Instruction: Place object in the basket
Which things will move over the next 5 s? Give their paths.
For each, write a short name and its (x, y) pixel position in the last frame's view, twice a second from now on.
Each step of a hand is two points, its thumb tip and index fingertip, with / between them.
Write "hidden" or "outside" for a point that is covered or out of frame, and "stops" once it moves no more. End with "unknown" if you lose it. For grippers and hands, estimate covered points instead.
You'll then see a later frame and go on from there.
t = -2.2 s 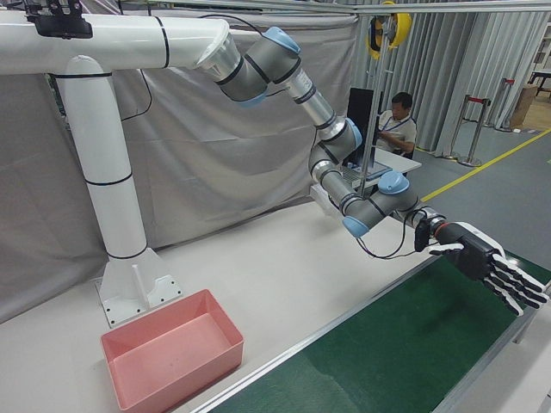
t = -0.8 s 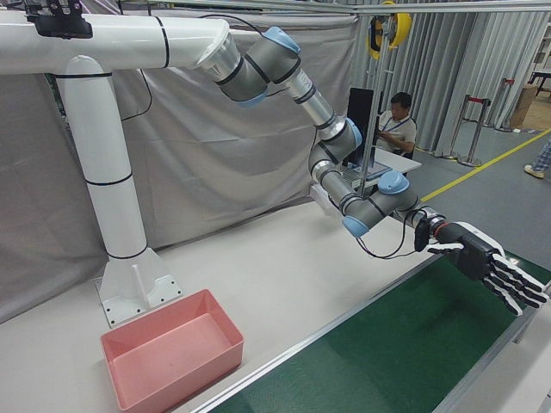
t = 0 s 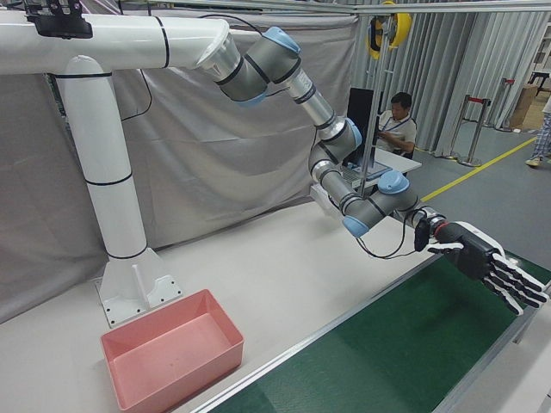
iced tea bottle with yellow cap: hidden hidden hidden hidden (247, 411) (257, 411) (271, 411) (282, 410) (294, 407) (305, 401) (316, 394)
five-fingered robot hand: (429, 250)/(543, 287) (424, 253)/(543, 293) (418, 256)/(542, 298) (413, 259)/(542, 304) (402, 265)/(536, 311) (397, 261)/(533, 311) (394, 256)/(530, 308) (392, 256)/(527, 306) (390, 257)/(524, 304) (365, 281)/(483, 337) (350, 297)/(467, 364)

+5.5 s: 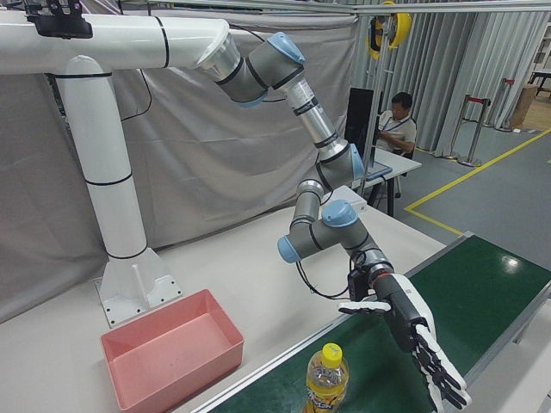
iced tea bottle with yellow cap: (326, 386) (335, 381) (343, 375) (352, 370) (360, 364) (366, 360) (358, 336) (314, 321) (241, 313) (176, 315) (154, 345)
five-fingered robot hand: (340, 308)/(465, 385) (341, 310)/(460, 384) (342, 311)/(456, 383) (335, 316)/(445, 392) (328, 327)/(431, 407) (342, 343)/(424, 410) (336, 331)/(367, 363) (294, 317)/(306, 345) (225, 301)/(226, 335) (166, 285)/(155, 331) (148, 276)/(135, 343)

